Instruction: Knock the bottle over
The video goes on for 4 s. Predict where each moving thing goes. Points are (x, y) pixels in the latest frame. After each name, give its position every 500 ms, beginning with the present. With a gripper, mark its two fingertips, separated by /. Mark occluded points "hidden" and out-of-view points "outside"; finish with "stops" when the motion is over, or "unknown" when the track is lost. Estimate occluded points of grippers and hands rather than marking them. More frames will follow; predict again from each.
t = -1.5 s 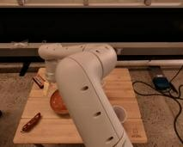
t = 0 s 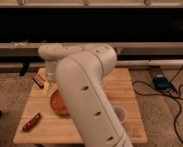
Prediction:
clear plastic bottle: (100, 87) hidden hidden hidden hidden hidden (100, 87) (99, 86) (91, 85)
robot's right gripper: (47, 98)/(63, 90) (47, 98)/(63, 90) (53, 91)/(68, 81) (68, 83)/(82, 72) (82, 78)/(95, 67) (87, 78)/(101, 67) (94, 82)/(108, 72) (88, 87)/(103, 78) (79, 88)/(95, 79)

